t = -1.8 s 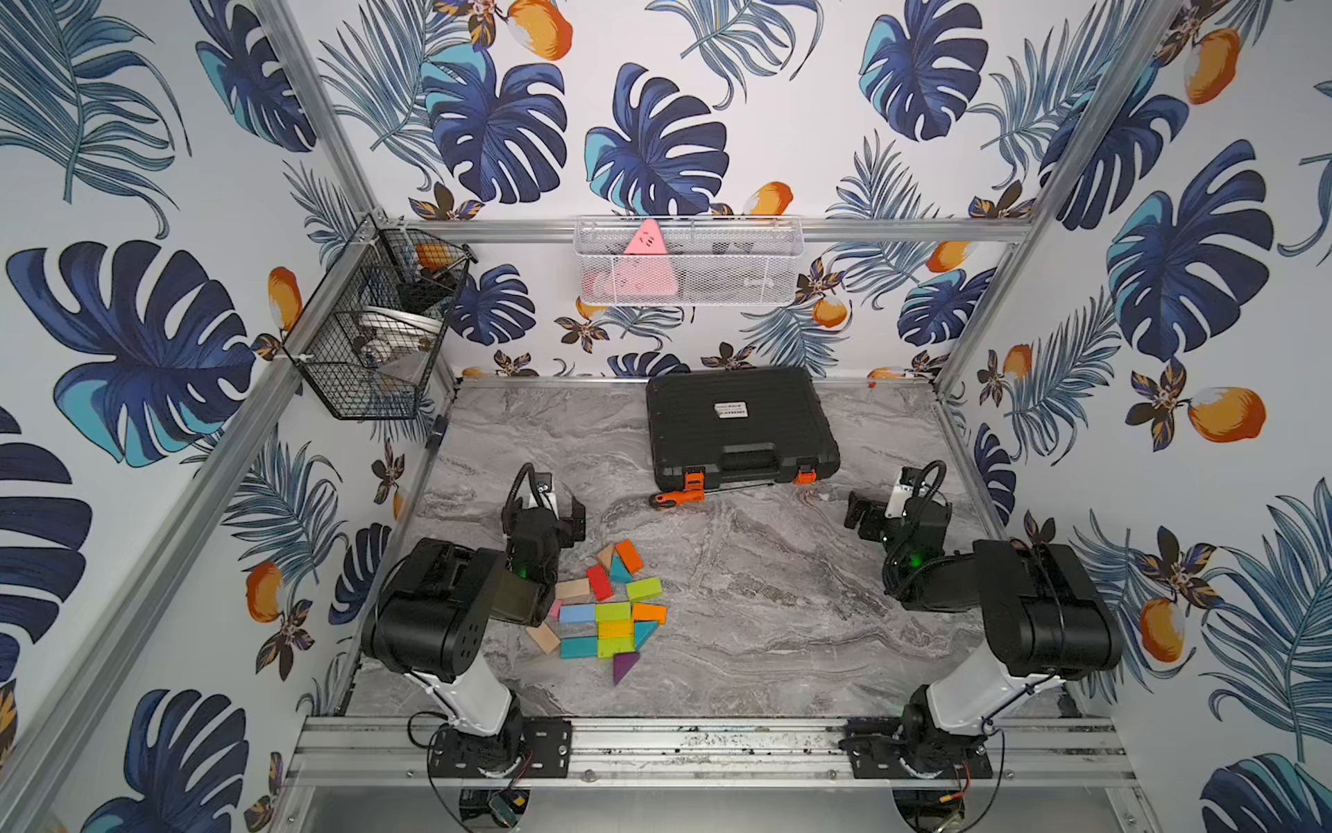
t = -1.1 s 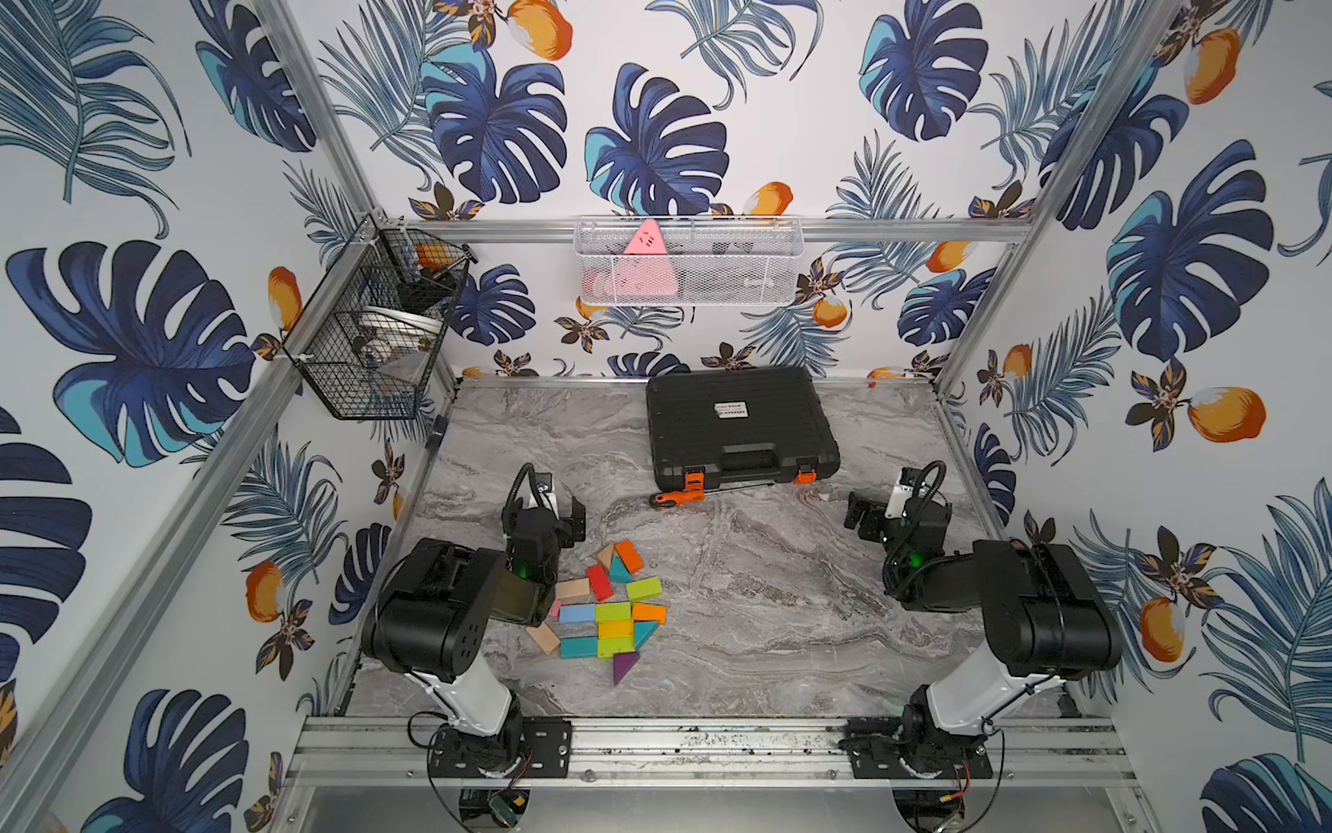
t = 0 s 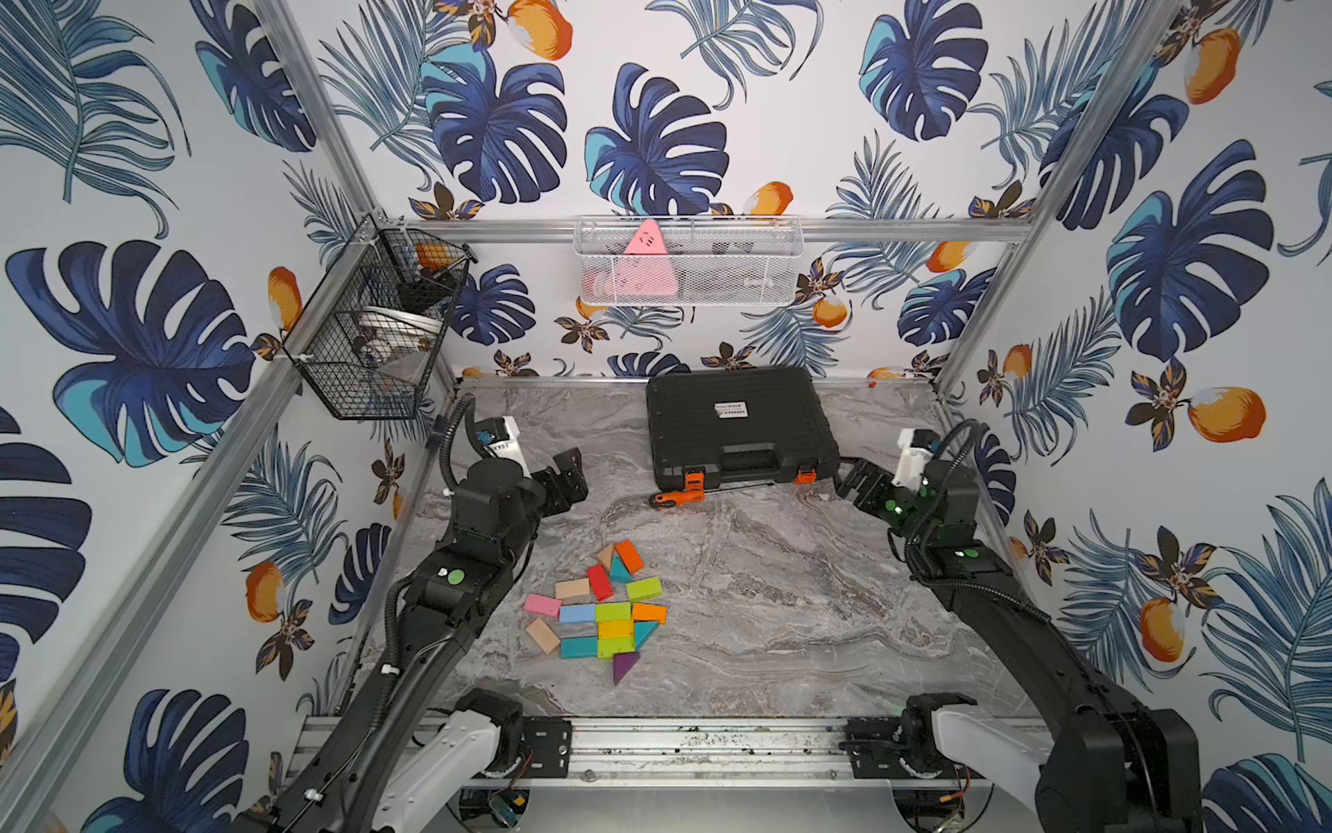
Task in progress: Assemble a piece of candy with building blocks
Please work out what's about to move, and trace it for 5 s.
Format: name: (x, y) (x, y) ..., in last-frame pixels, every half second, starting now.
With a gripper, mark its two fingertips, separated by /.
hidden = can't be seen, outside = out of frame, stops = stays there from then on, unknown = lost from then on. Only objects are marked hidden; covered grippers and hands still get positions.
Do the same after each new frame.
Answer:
lime green rectangular block: (643, 589) (643, 589) (643, 589) (643, 589) (643, 589) (643, 587) (678, 563) (718, 543) (751, 552) (760, 578) (767, 568)
robot's left gripper: (526, 467)/(578, 453) (496, 542)/(550, 538) (481, 546)/(534, 540) (482, 546)/(535, 539) (482, 545)/(534, 537) (483, 545)/(535, 537) (483, 545)/(535, 537) (487, 543)/(539, 534) (497, 543)/(549, 537) stops
robot's right gripper: (827, 459)/(863, 476) (691, 567)/(716, 533) (675, 603)/(680, 566) (664, 598)/(667, 566) (650, 600)/(651, 569) (644, 598)/(644, 581) (662, 595)/(662, 578) (731, 535)/(733, 519) (752, 574)/(753, 558) (763, 590)/(762, 574) (767, 574)/(767, 559)

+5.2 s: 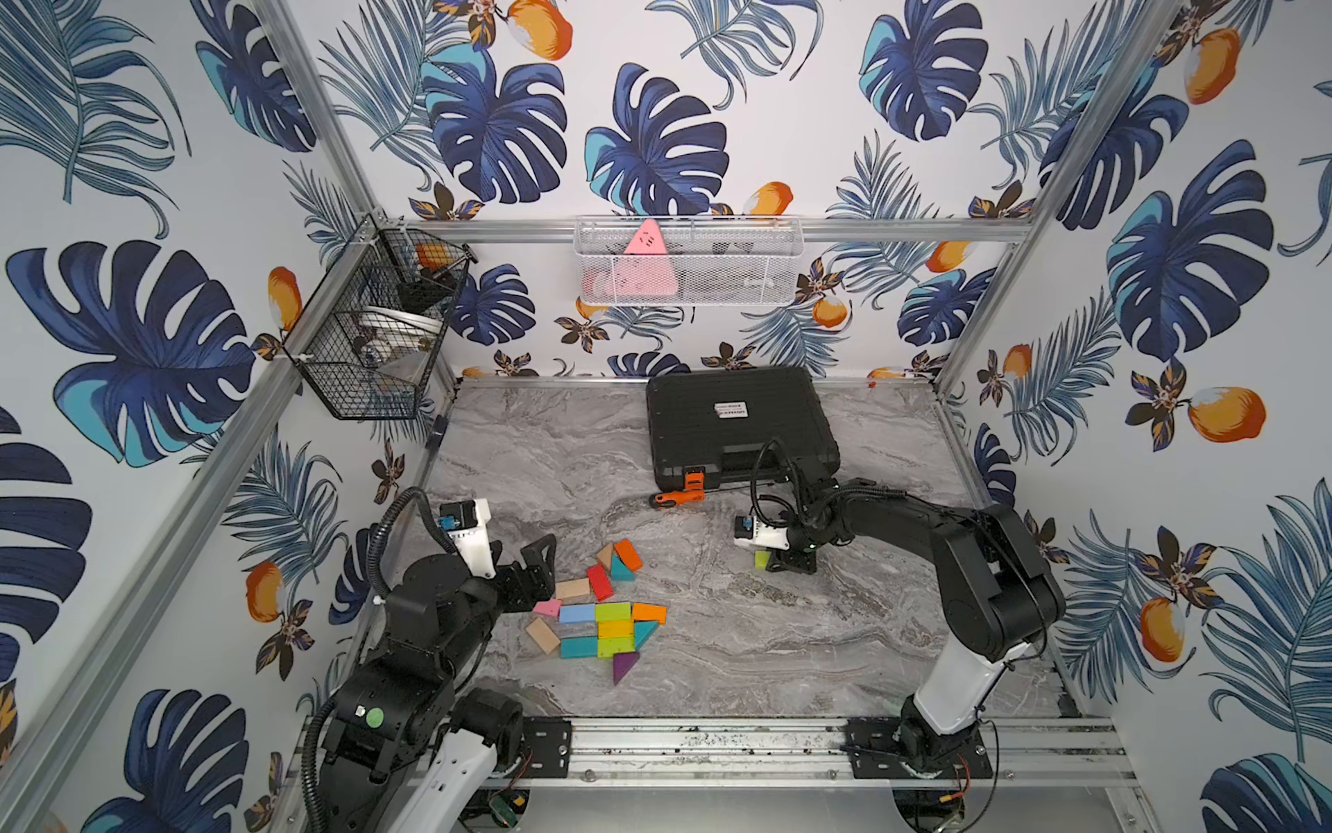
dark orange rectangular block: (629, 556) (629, 556) (629, 556) hidden hidden hidden hidden hidden hidden hidden (735, 564)
robot's left gripper: (503, 543)/(555, 539) (505, 543)/(557, 538) (527, 541)/(576, 536) (603, 547)/(635, 544) (629, 547)/(662, 549) (624, 555)/(657, 558) (616, 562)/(651, 564) (625, 554)/(655, 555) (634, 556)/(649, 558) (692, 518)/(702, 530) (724, 549)/(724, 564)
robot's right gripper: (769, 569)/(769, 554) (769, 575)/(770, 548) (755, 526)/(776, 491) (734, 555)/(759, 544) (740, 562)/(766, 552) (742, 561)/(769, 551) (742, 564)/(770, 553) (742, 565)/(771, 555) (745, 566)/(773, 555) (777, 550)/(810, 544) (802, 545)/(838, 546)

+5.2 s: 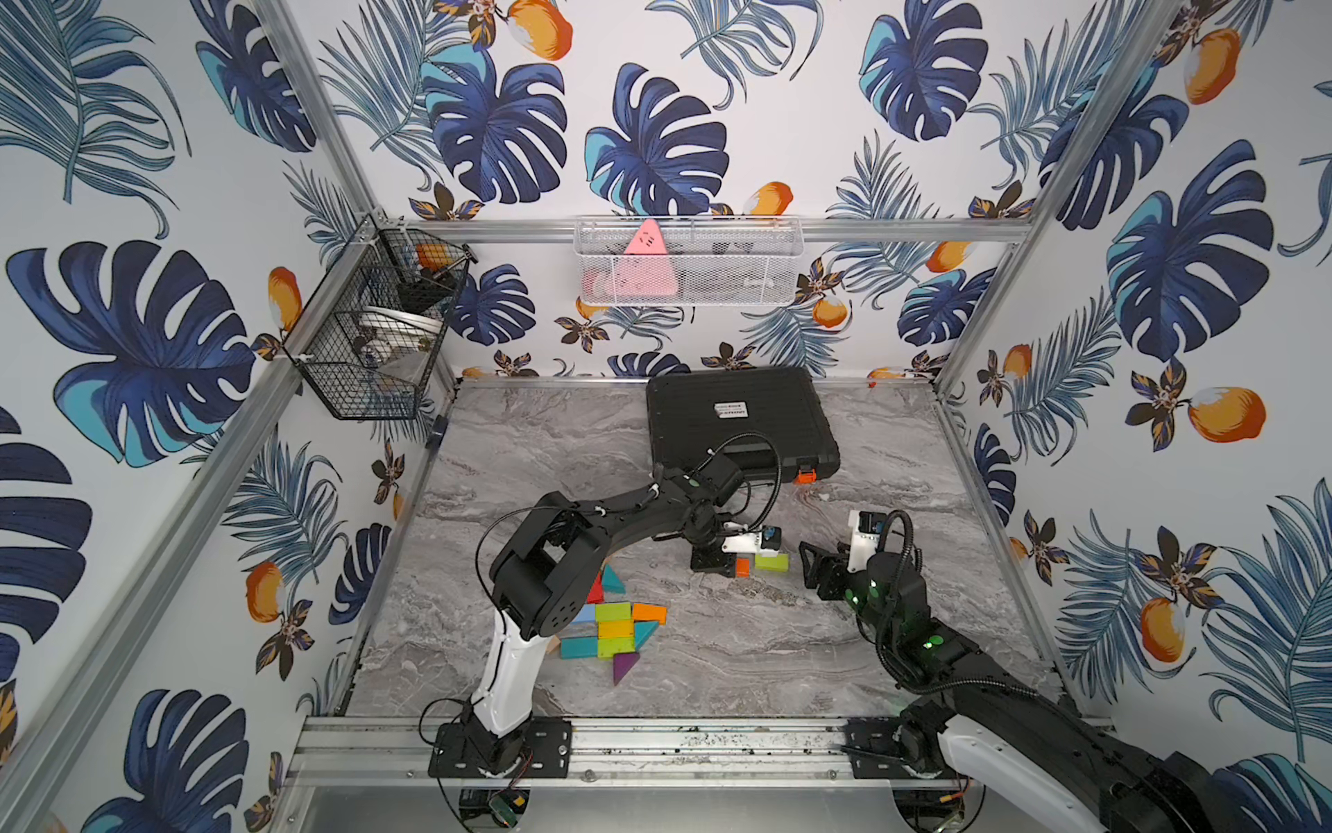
robot's left gripper: (733, 558)/(732, 573) (740, 559)/(739, 573) (743, 552)/(742, 566) (745, 549)/(744, 563) (746, 552)/(745, 566) (747, 555)/(747, 570) (749, 550)/(750, 575) (746, 546)/(746, 579) (734, 522)/(738, 557) (661, 480)/(687, 513) (583, 523)/(620, 543)
robot's right gripper: (802, 545)/(838, 546) (801, 545)/(837, 547) (799, 547)/(835, 548) (795, 548)/(831, 548) (794, 548)/(830, 548) (794, 548)/(830, 548) (793, 548)/(830, 548) (792, 548)/(830, 547) (792, 548)/(830, 547) (745, 541)/(773, 528) (682, 629)/(699, 598)

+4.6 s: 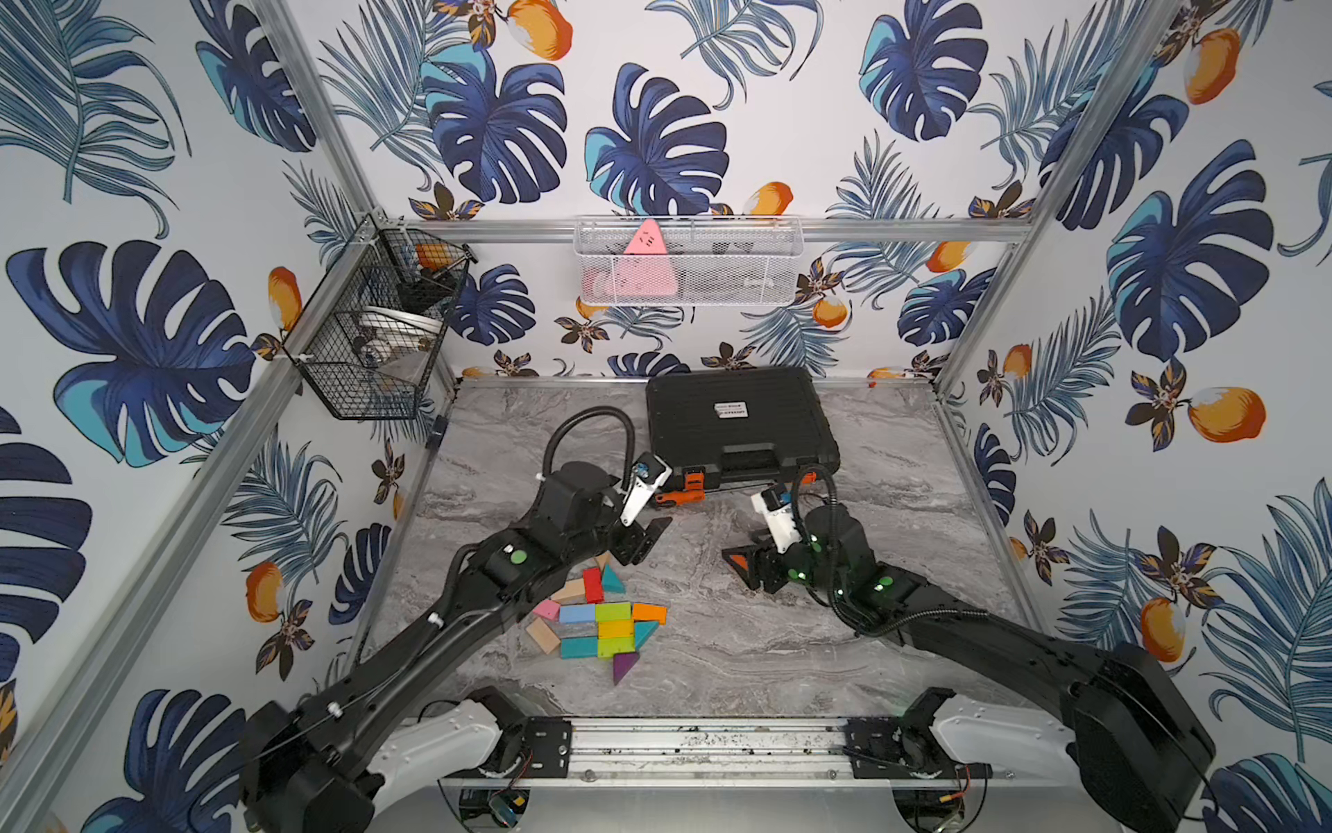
light orange rectangular block: (649, 612) (648, 610) (647, 609) (644, 605) (640, 605) (651, 611) (690, 603) (741, 598) (765, 598) stops
robot's left gripper: (639, 491)/(669, 520) (576, 530)/(614, 549) (563, 528)/(602, 545) (560, 529)/(600, 545) (558, 529)/(598, 545) (558, 529)/(598, 545) (556, 528)/(597, 544) (560, 530)/(600, 546) stops
robot's right gripper: (721, 555)/(748, 538) (680, 639)/(695, 606) (661, 635)/(672, 603) (650, 622)/(657, 596) (640, 622)/(646, 590) (644, 620)/(646, 604) (682, 609)/(684, 592) (751, 608)/(753, 591) (766, 600)/(767, 585) stops

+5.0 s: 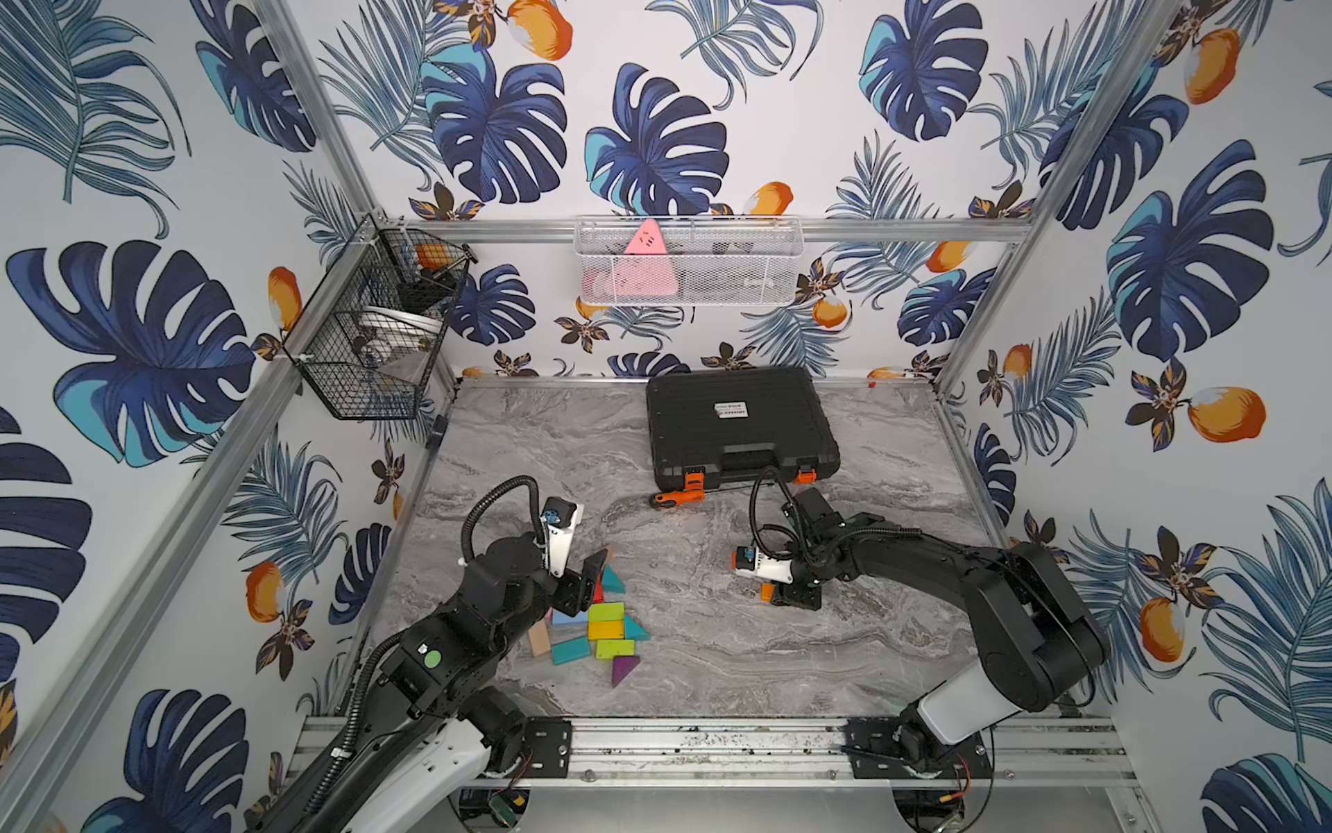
robot's left gripper: (566, 535)/(606, 553) (568, 535)/(608, 554) (569, 535)/(609, 555) (565, 533)/(611, 549) (575, 584)/(617, 583) (580, 592)/(620, 589) (592, 603)/(631, 604) (593, 611)/(633, 613) (599, 607)/(631, 609) (595, 601)/(628, 603) (634, 585)/(667, 589)
robot's right gripper: (775, 603)/(776, 583) (781, 605)/(783, 580) (784, 607)/(786, 582) (773, 583)/(781, 550) (755, 556)/(778, 536) (757, 558)/(782, 546) (755, 558)/(782, 546) (755, 560)/(781, 547) (752, 562)/(779, 549) (752, 563)/(778, 550) (760, 564)/(789, 552)

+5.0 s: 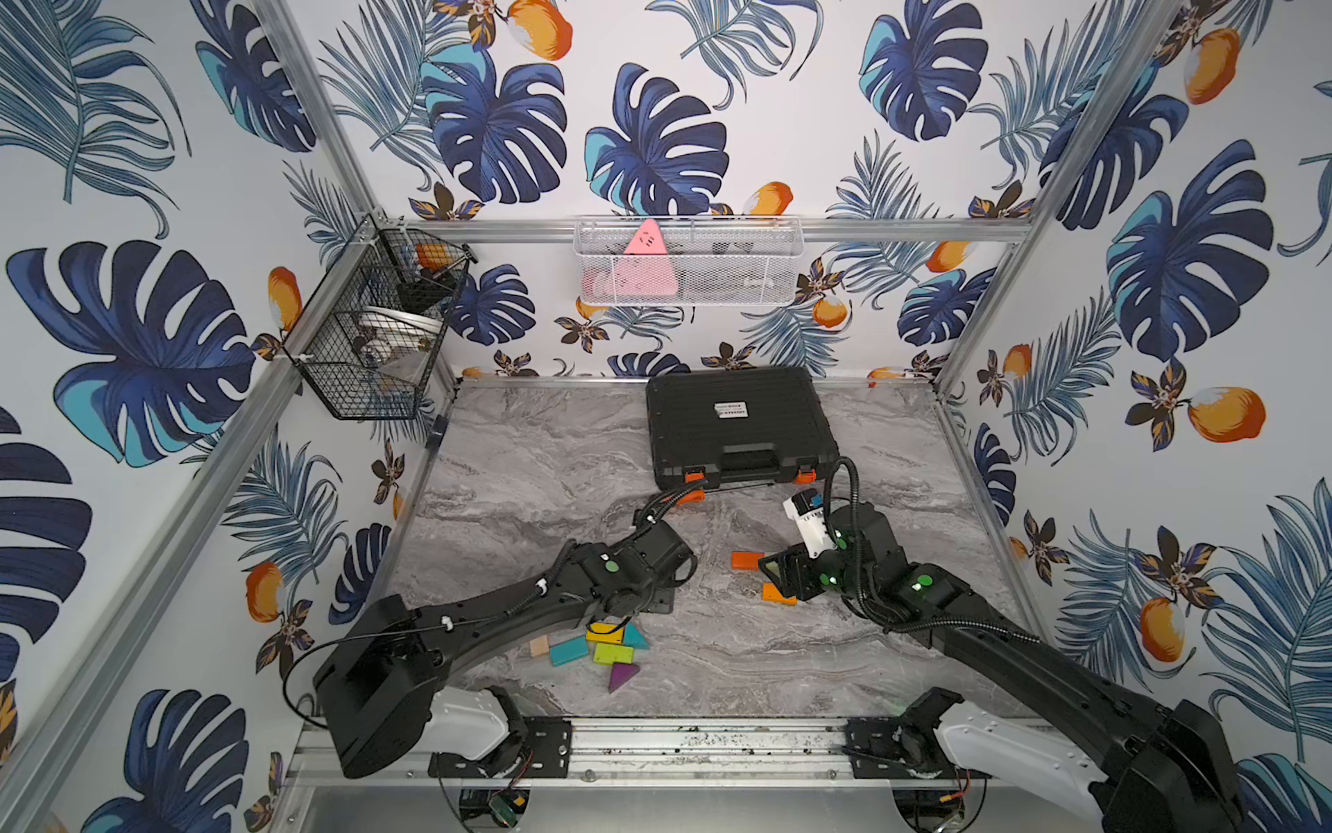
robot's left gripper: (634, 585)/(667, 589) (704, 601)/(736, 607) (720, 588)/(752, 593) (722, 584)/(764, 591) (691, 588)/(724, 598) (701, 596)/(729, 612) (713, 585)/(740, 600) (721, 584)/(746, 599) (725, 586)/(749, 600) (731, 586)/(754, 599) (706, 584)/(737, 600)
robot's right gripper: (760, 564)/(789, 552) (793, 551)/(829, 551) stops

